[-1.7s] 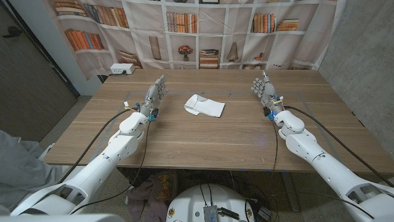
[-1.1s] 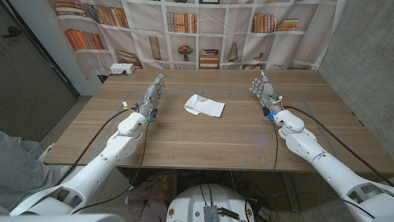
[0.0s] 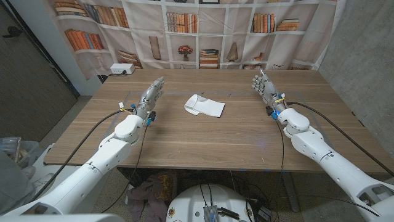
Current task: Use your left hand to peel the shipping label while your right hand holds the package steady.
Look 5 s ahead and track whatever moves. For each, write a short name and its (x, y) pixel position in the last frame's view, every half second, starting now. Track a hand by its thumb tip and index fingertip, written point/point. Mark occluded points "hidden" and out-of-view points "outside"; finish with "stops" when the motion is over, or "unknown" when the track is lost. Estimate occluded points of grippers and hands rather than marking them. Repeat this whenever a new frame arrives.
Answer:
left hand: (163, 77)/(163, 80) (163, 76)/(163, 78) (164, 75)/(164, 77) (169, 76)/(166, 76) (173, 79)/(168, 75) (176, 82)/(171, 77) (179, 85)/(174, 80) (181, 89)/(176, 83) (182, 91)/(176, 86) (183, 93)/(177, 88) (184, 95)/(178, 90)
right hand: (261, 69)/(255, 76) (258, 68)/(254, 74) (257, 66)/(254, 71) (258, 65)/(255, 69) (260, 63)/(257, 66) (260, 63)/(258, 63) stops

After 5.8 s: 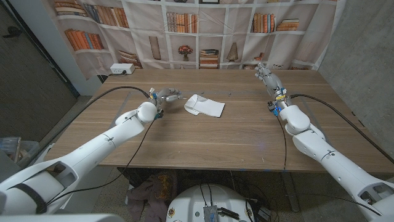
left hand: (186, 98)/(181, 93) (187, 99)/(182, 93) (188, 99)/(184, 94) (190, 100)/(185, 95) (191, 101)/(187, 96) (193, 102)/(189, 96) (195, 100)/(191, 96) (197, 100)/(193, 96) (197, 101)/(194, 97) stops
right hand: (257, 69)/(259, 63) (258, 69)/(260, 63) (258, 69)/(260, 63) (259, 69)/(261, 63) (259, 69)/(262, 63) (260, 70)/(262, 64) (261, 70)/(263, 64) (261, 70)/(265, 64) (262, 70)/(266, 64) (264, 70)/(268, 64) (265, 71)/(270, 64)

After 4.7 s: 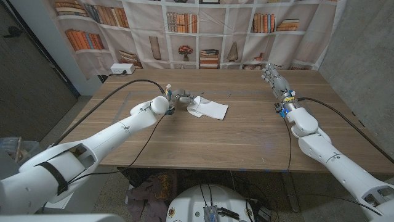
white folded paper: (207, 108) (204, 112) (204, 107) (205, 101) (206, 97) (209, 94) (211, 91) (213, 88) stops
left hand: (196, 103)/(195, 99) (195, 103)/(196, 99) (196, 96)/(197, 93) (198, 90)/(197, 86) (199, 84)/(197, 81) (200, 83)/(198, 82) (201, 82)/(200, 82) (201, 82)/(201, 83) (198, 84)/(200, 83) stops
right hand: (264, 70)/(269, 64) (265, 71)/(271, 64) (266, 71)/(271, 64) (267, 72)/(271, 65) (267, 72)/(271, 65) (267, 72)/(271, 65) (267, 72)/(270, 65) (266, 71)/(270, 65) (263, 71)/(266, 65) (260, 67)/(262, 61) (256, 65)/(257, 58)

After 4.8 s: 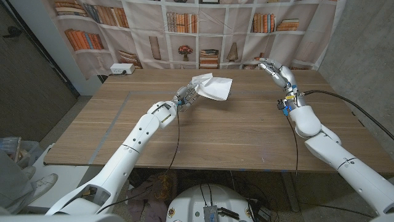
white folded paper: (212, 87) (214, 86) (216, 85) (218, 85) (220, 86) (221, 89) (222, 91) (223, 92) stops
left hand: (198, 84)/(200, 83) (200, 84)/(202, 82) (202, 83)/(204, 82) (203, 83)/(206, 83) (205, 83)/(207, 83) (207, 84)/(209, 84) (208, 86)/(210, 86) (209, 87)/(211, 87) (210, 88)/(212, 89) stops
right hand: (259, 65)/(260, 59) (252, 66)/(254, 56) (245, 68)/(247, 54) (238, 71)/(240, 54) (232, 74)/(231, 54) (227, 80)/(225, 59) (225, 84)/(220, 64) (223, 87)/(219, 67) (222, 90)/(217, 69) (222, 91)/(218, 68) (222, 92)/(220, 66)

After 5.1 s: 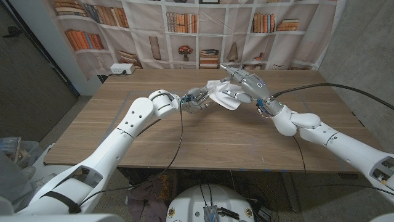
right hand: (222, 92)/(220, 65) (220, 92)/(218, 66) (219, 92)/(217, 67) (219, 92)/(215, 68) (219, 92)/(214, 69) (219, 92)/(214, 70) (220, 92)/(214, 70) (221, 91)/(215, 70) (222, 89)/(215, 70) (220, 91)/(214, 73) (219, 91)/(213, 73)

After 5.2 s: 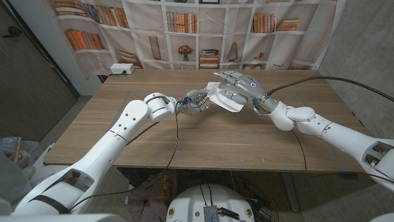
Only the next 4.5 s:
white folded paper: (227, 97) (228, 97) (229, 98) (229, 98) (230, 97) (230, 96) (230, 93) (225, 88) (218, 84) (211, 83)
left hand: (212, 89)/(214, 91) (213, 91)/(215, 92) (214, 92)/(216, 93) (215, 92)/(216, 93) (215, 91)/(217, 93) (215, 91)/(217, 93) (215, 91)/(216, 92) (209, 89)/(210, 91) (201, 89)/(202, 91) (193, 90)/(194, 92)
right hand: (219, 91)/(213, 73) (219, 90)/(213, 73) (220, 90)/(214, 74) (220, 89)/(214, 74) (222, 89)/(216, 75) (225, 89)/(219, 74) (228, 87)/(223, 72) (232, 82)/(227, 68) (235, 77)/(230, 62) (236, 72)/(232, 57)

